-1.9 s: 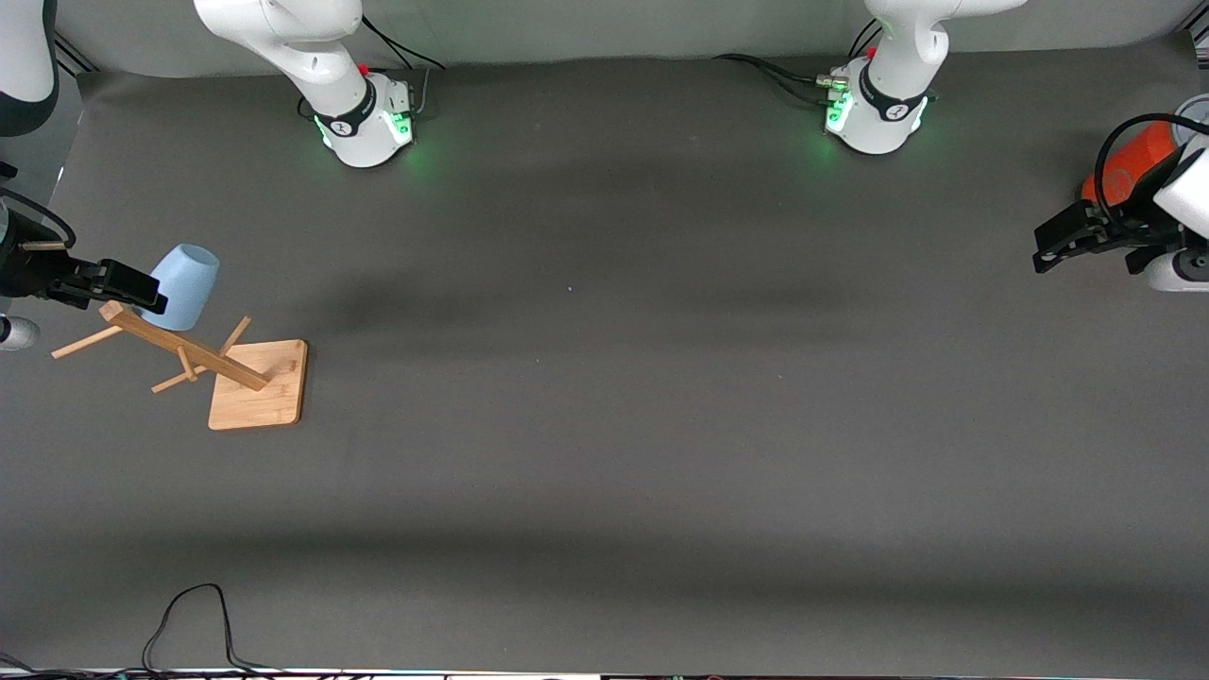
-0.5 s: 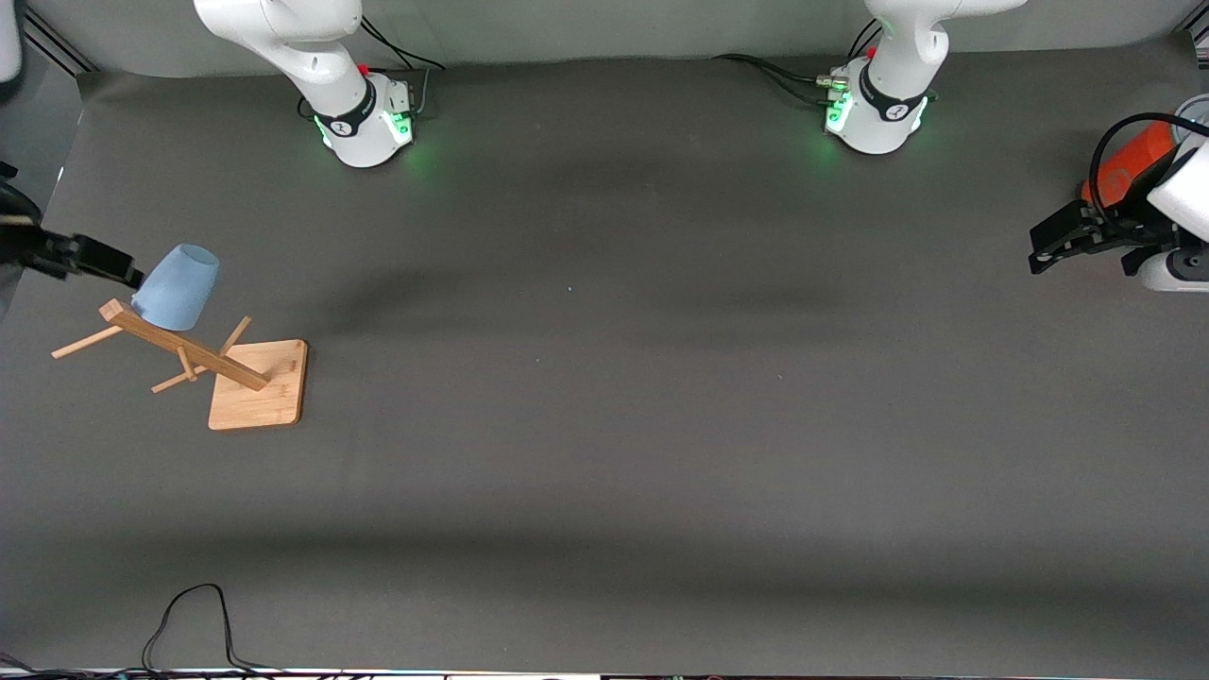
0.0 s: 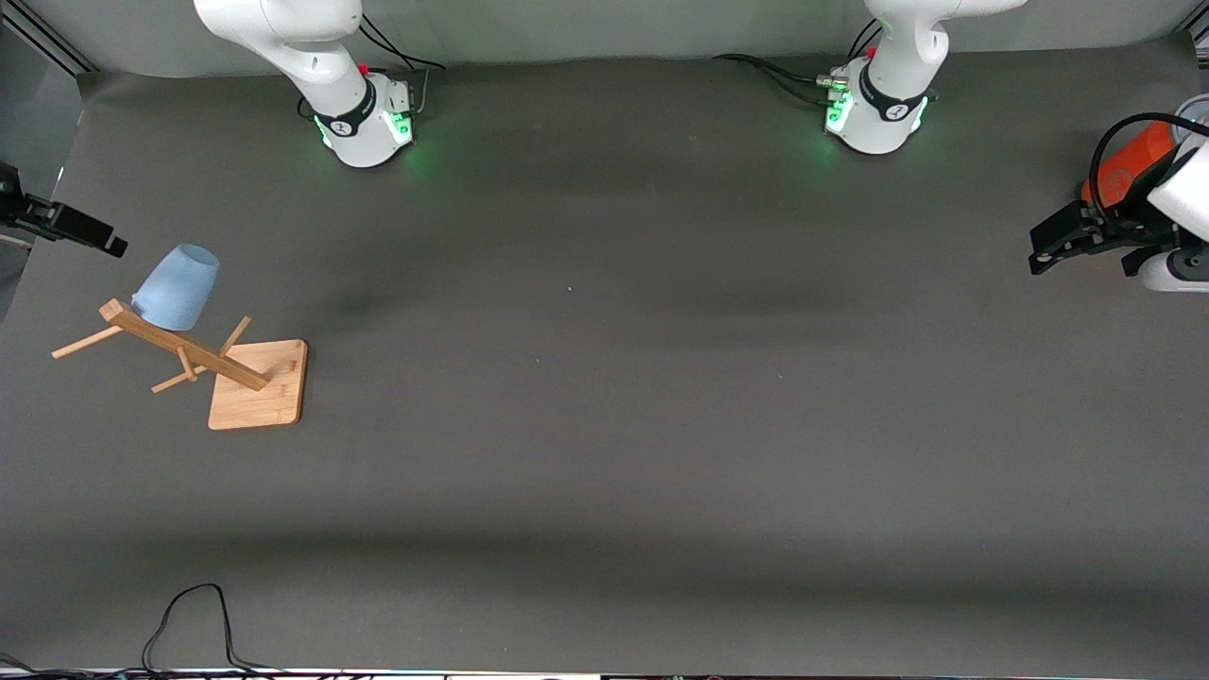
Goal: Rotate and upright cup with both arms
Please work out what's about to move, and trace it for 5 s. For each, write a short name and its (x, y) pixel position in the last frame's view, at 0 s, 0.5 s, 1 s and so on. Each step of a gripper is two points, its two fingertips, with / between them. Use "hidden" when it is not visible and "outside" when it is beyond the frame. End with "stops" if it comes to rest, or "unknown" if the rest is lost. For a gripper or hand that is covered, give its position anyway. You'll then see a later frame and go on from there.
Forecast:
light blue cup: (179, 287) (179, 287) (179, 287) (180, 288) (182, 283) (174, 257) (180, 229) (300, 202) (463, 211) (576, 260) (620, 289)
robot's right gripper: (60, 234)/(121, 250) (73, 234)/(116, 273) (121, 262)/(156, 301) (159, 278)/(191, 315) (167, 284)/(194, 316) (162, 275)/(190, 306) (164, 225)/(191, 257) (287, 190)/(309, 230) (451, 194)/(462, 239) (565, 245)/(568, 289) (614, 274)/(613, 313)

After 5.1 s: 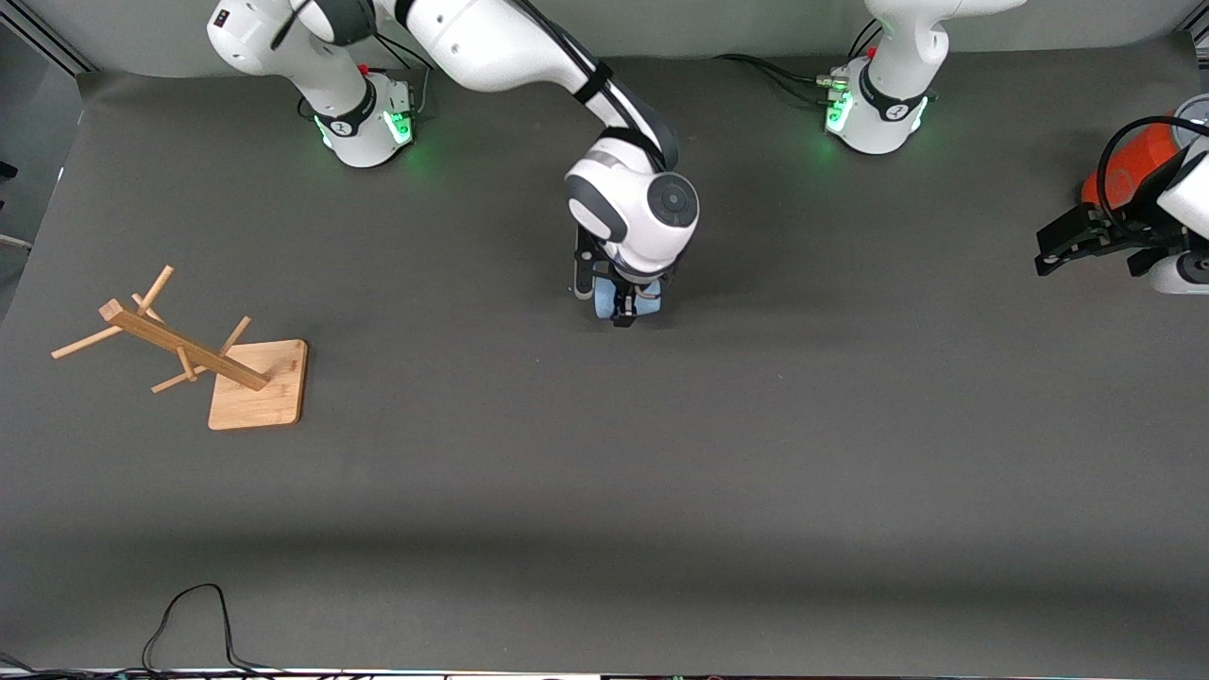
robot's left gripper: (1043, 268)/(1128, 268) (1042, 268)/(1127, 269) (1038, 268)/(1122, 269) (1018, 270)/(1100, 269) (917, 262)/(996, 255) (782, 268)/(857, 258) (642, 290)/(702, 270) (592, 314)/(641, 293) (589, 302)/(631, 284) (610, 301)/(629, 293) (633, 294)/(637, 293)
robot's right gripper: (615, 280)/(614, 318) (618, 290)/(616, 328) (620, 290)/(618, 334) (613, 268)/(613, 316) (511, 213)/(529, 273) (338, 208)/(378, 268) (182, 223)/(239, 269) (107, 262)/(170, 287) (89, 309)/(159, 312) (83, 318)/(157, 313) (80, 316)/(155, 309)

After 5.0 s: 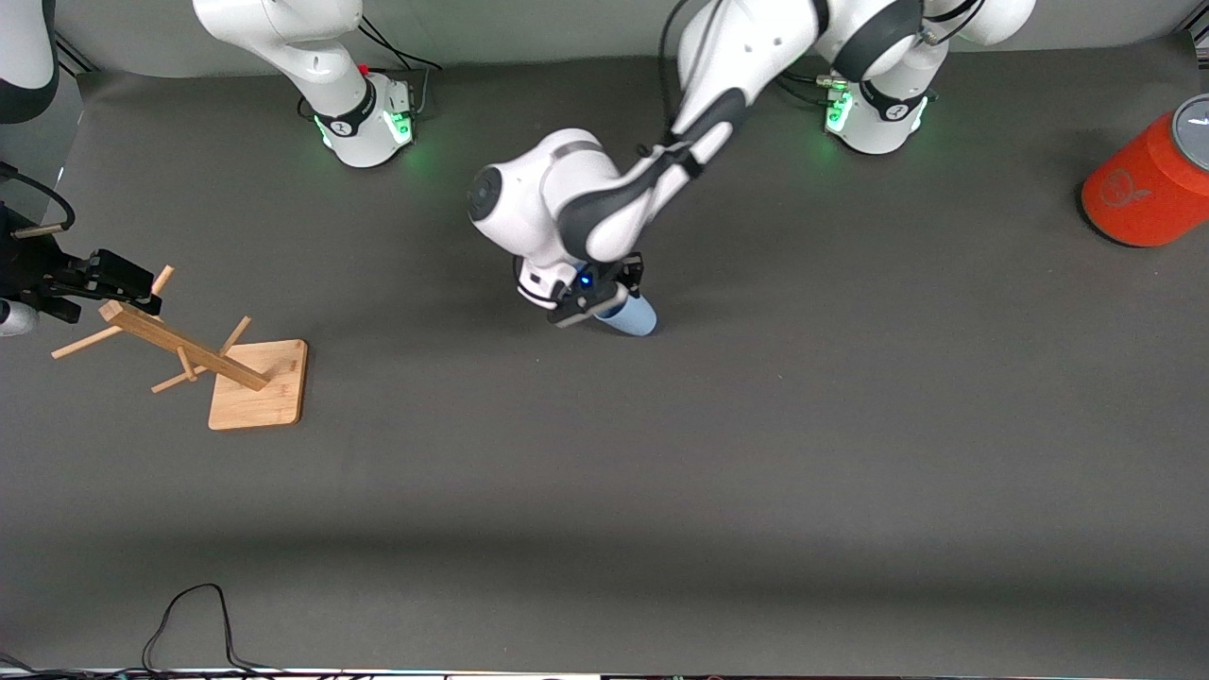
light blue cup: (625, 310) (627, 301) (629, 293) stops
robot's left gripper: (635, 295)/(638, 293) (689, 319)/(692, 319) (695, 292)/(697, 291) (651, 276)/(654, 276) (636, 278)/(653, 277) (641, 281)/(694, 275) (821, 279)/(888, 274) (1004, 239)/(1079, 233) (1017, 232)/(1096, 224) (995, 229)/(1072, 225) (997, 234)/(1076, 232)

